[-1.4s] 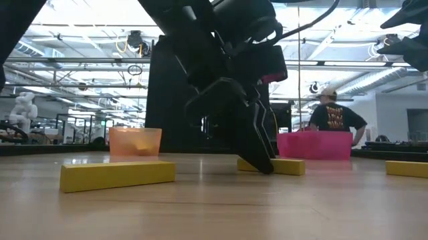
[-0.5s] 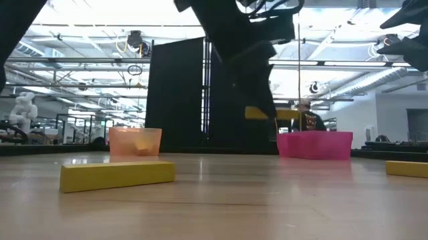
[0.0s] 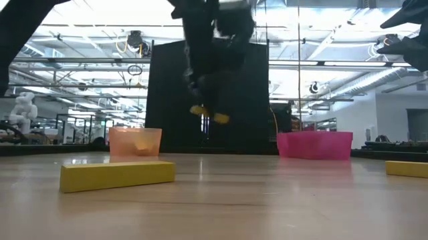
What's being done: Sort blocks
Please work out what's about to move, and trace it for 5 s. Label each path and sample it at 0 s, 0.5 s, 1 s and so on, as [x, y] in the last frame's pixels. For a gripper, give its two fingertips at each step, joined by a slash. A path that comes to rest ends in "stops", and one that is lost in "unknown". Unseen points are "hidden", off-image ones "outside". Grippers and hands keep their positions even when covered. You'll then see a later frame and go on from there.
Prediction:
yellow wooden block: [209, 115] [181, 119] [153, 124] [125, 128] [128, 137] [130, 143] [130, 143] [130, 143] [130, 143] [130, 143] hidden
robot's left gripper: [209, 113]/[212, 115] [160, 115]/[165, 117] [139, 113]/[146, 113] [120, 125]/[127, 127] [124, 127]/[132, 128] [124, 128]/[139, 130] [160, 114]/[171, 112] [158, 82]/[170, 65] [152, 88]/[169, 56] [142, 140]/[160, 121] [114, 191]/[131, 186]
robot's right gripper: [379, 30]/[377, 52] [380, 31]/[377, 53] [377, 34]/[376, 55] [377, 34]/[376, 55] [377, 34]/[376, 55] [377, 34]/[376, 55] [377, 34]/[376, 55] [377, 34]/[376, 55] [377, 34]/[376, 55] [378, 35]/[377, 56] [380, 39]/[379, 59]

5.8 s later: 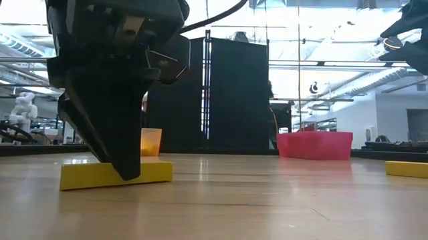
yellow wooden block: [116, 175] [138, 103] [138, 85] [134, 95] [124, 117] [124, 125] [123, 130] [127, 140] [130, 144] stops
robot's left gripper: [97, 198]/[102, 199] [137, 106]/[145, 104] [141, 73]/[148, 73] [133, 98]/[141, 99] [115, 120]/[123, 120] [119, 125]/[128, 126] [118, 130]/[127, 131] [117, 136]/[129, 138] [133, 122]/[144, 124] [174, 90]/[183, 89] [254, 42]/[262, 33]

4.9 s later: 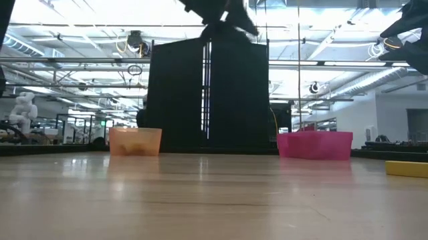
robot's left gripper: [249, 42]/[256, 34] [248, 53]/[257, 43] [238, 62]/[246, 53] [229, 69]/[237, 61] [213, 79]/[221, 72] [213, 79]/[220, 72] [198, 85]/[204, 80] [187, 85]/[192, 82] [170, 8]/outside outside outside
robot's right gripper: [380, 39]/[379, 59] [388, 40]/[388, 64] [365, 73]/[374, 86] [349, 68]/[350, 83] [374, 90]/[369, 106] [366, 124]/[362, 132] [393, 151]/[390, 158] outside [426, 68]/[410, 89] outside/[424, 152] outside/[426, 183]

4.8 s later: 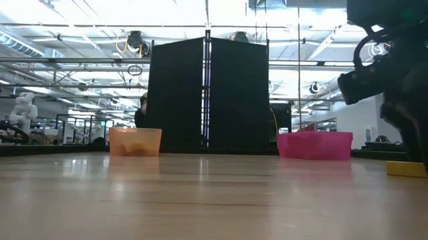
yellow wooden block: [413, 169] [415, 170] hidden hidden hidden hidden hidden hidden hidden [211, 1] [208, 3]
robot's left gripper: outside outside [150, 22]/[157, 15] outside outside outside outside outside outside [202, 1]/outside [204, 6]/outside
robot's right gripper: outside/[421, 172] outside [274, 61]/[276, 67] outside outside outside outside outside outside outside outside

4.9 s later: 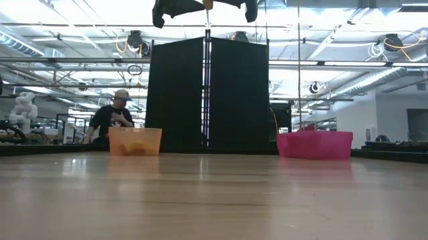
yellow wooden block: [208, 3] [206, 6] [206, 7] [205, 9] [204, 10] [197, 16] [182, 36] [161, 75] [144, 111] [145, 131] [147, 139]
robot's left gripper: [205, 5]/outside [203, 8]/outside [204, 13]/[209, 5] [203, 14]/[207, 9] [200, 16]/[204, 12] [196, 18]/[199, 15] [173, 54]/[175, 52] [138, 78]/[142, 76] [138, 114]/[143, 112] [142, 135]/[146, 134] [142, 133]/[151, 129]
robot's right gripper: outside outside outside outside/[205, 2] outside/[205, 3] outside/[207, 3] outside outside outside outside outside

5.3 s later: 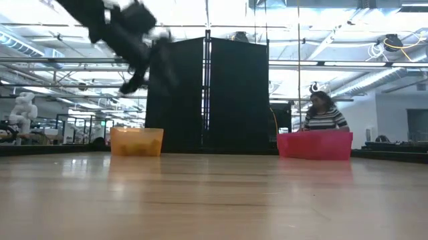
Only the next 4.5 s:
robot's left gripper: [168, 98]/[176, 88] outside outside outside outside [74, 7]/outside [99, 50]/[87, 39] [102, 54]/[91, 44] stops
robot's right gripper: outside outside outside outside outside/[364, 6] [380, 26]/[357, 44] [393, 23]/[365, 40] stops

